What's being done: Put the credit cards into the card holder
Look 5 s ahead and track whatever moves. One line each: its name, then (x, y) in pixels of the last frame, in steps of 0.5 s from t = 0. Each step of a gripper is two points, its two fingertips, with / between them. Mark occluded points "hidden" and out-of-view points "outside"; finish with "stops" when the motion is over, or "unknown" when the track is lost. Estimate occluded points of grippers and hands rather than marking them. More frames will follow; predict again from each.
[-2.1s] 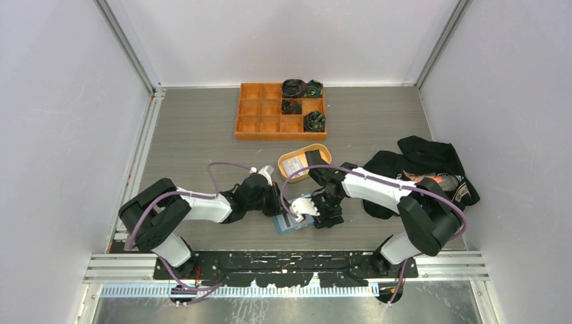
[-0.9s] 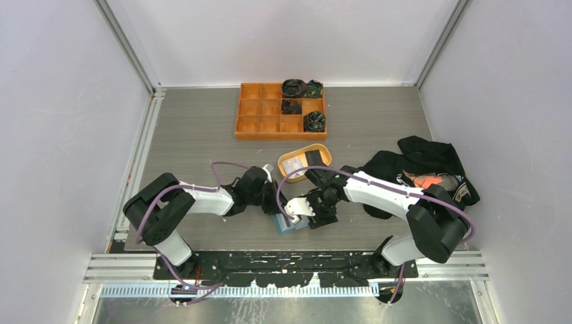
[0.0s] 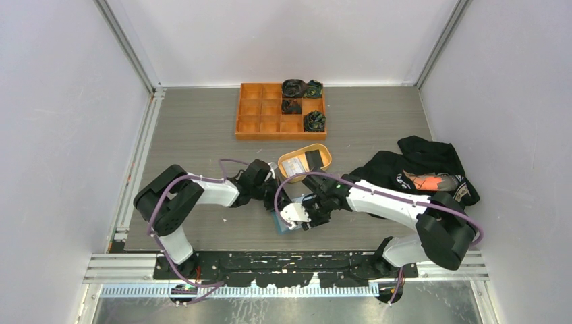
robot's left gripper: (294, 210)/(295, 210) (294, 210)/(296, 209) (295, 210)/(297, 209) (295, 211)/(297, 209) (294, 211)/(296, 210) (281, 216)/(284, 216) (274, 214)/(275, 214) (275, 215)/(277, 215) (274, 214)/(276, 214) (273, 218)/(275, 218) (273, 219)/(275, 219)
robot's right gripper: (310, 224)/(306, 216) (292, 222)/(291, 221) (289, 215)/(289, 214) (295, 214)/(295, 213) (302, 213)/(302, 212) (306, 206)/(306, 196) (308, 202)/(312, 197) (305, 197)/(311, 194) (308, 200)/(313, 198) stops

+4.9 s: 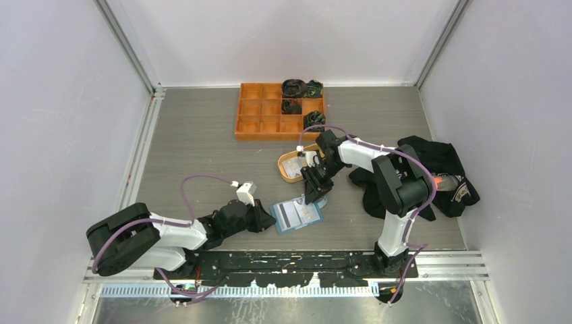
robot's left gripper: (273, 219)/(275, 219) (273, 213)/(279, 213) (265, 211)/(278, 211) (265, 211)/(278, 211) (267, 214)/(275, 213) (272, 218)/(279, 217) (273, 219)/(279, 218) (273, 219)/(280, 218) (277, 220)/(283, 219) (271, 215)/(278, 214) (280, 217)/(288, 217)
robot's right gripper: (306, 203)/(311, 201) (307, 202)/(313, 200) (304, 202)/(309, 201) (303, 202)/(306, 201) (301, 199)/(304, 198) (305, 200)/(309, 199) (305, 203)/(310, 203) (303, 203)/(307, 203) (299, 202)/(302, 202) (297, 202)/(302, 203) (295, 204)/(299, 205)

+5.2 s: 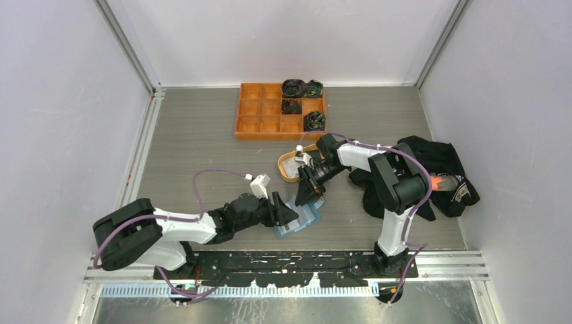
robot's right gripper: (296, 205)/(298, 205) (295, 205)/(297, 206) (295, 206)/(297, 206) (295, 206)/(299, 207) (303, 199)/(307, 197) (315, 229)/(312, 208) (307, 227)/(304, 203) (303, 224)/(302, 201) (304, 220)/(305, 201) (305, 214)/(307, 194) (304, 218)/(305, 199)

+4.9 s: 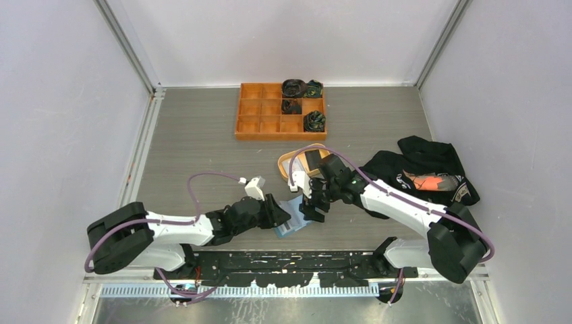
robot's left gripper: (283, 215)/(289, 214) (276, 217)/(282, 216) (266, 215)/(270, 214) (265, 218)/(271, 217) (267, 219)/(273, 218) (267, 220)/(273, 219) (265, 216)/(278, 215) (258, 207)/(277, 207) (263, 186)/(283, 185) (273, 175)/(291, 172) (273, 175)/(285, 173)
robot's right gripper: (304, 218)/(306, 199) (299, 217)/(300, 207) (287, 218)/(288, 214) (286, 217)/(287, 213) (292, 218)/(293, 216) (286, 220)/(287, 217) (299, 186)/(307, 171) (304, 169)/(319, 155) (293, 152)/(307, 139) (291, 158)/(306, 153) (291, 165)/(301, 163)

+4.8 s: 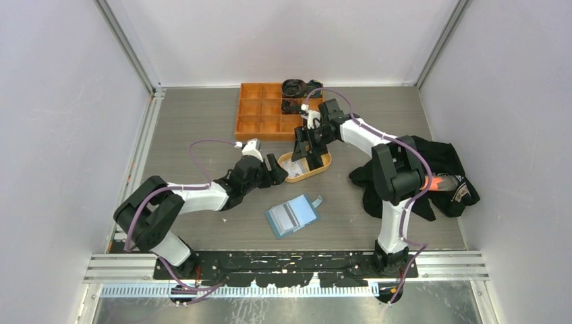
robot's left gripper: (271, 175)/(286, 172) (275, 174)/(284, 173) (279, 174)/(284, 173) (278, 174)/(282, 173) (279, 173)/(283, 173) (279, 174)/(283, 173) (277, 177)/(283, 176) (261, 187)/(275, 187) (258, 194)/(272, 193) (258, 195)/(271, 194) (265, 194)/(277, 192)
robot's right gripper: (292, 160)/(306, 158) (289, 164)/(299, 162) (285, 165)/(294, 164) (283, 160)/(289, 161) (283, 167)/(287, 168) (286, 170)/(291, 170) (287, 174)/(291, 174) (285, 173)/(289, 174) (289, 170)/(292, 171) stops

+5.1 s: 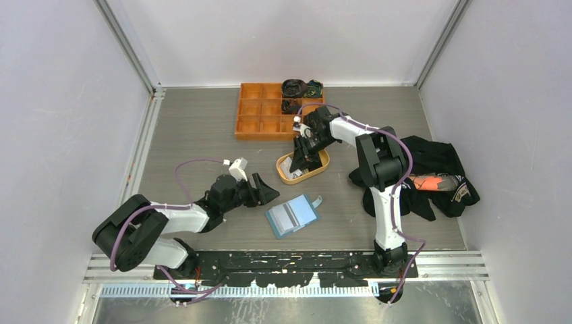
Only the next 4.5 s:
white credit card with black stripe: (292, 167) (292, 167) (292, 166) (293, 166) (296, 164) (301, 158) (299, 156) (297, 153) (292, 158) (287, 163)
robot's left gripper: (266, 194)/(278, 192) (267, 194)/(279, 192) (267, 194)/(279, 192) (267, 194)/(279, 192) (267, 194)/(279, 192) (267, 194)/(278, 193) (269, 194)/(278, 193) (276, 186)/(281, 187) (278, 184)/(281, 188) (279, 189)/(284, 195)
robot's right gripper: (291, 171)/(294, 172) (292, 169)/(295, 170) (295, 168)/(297, 168) (298, 166)/(299, 167) (301, 165)/(301, 165) (307, 156)/(307, 156) (310, 152)/(310, 152) (304, 155)/(304, 155) (300, 157)/(300, 157) (295, 165)/(295, 165)

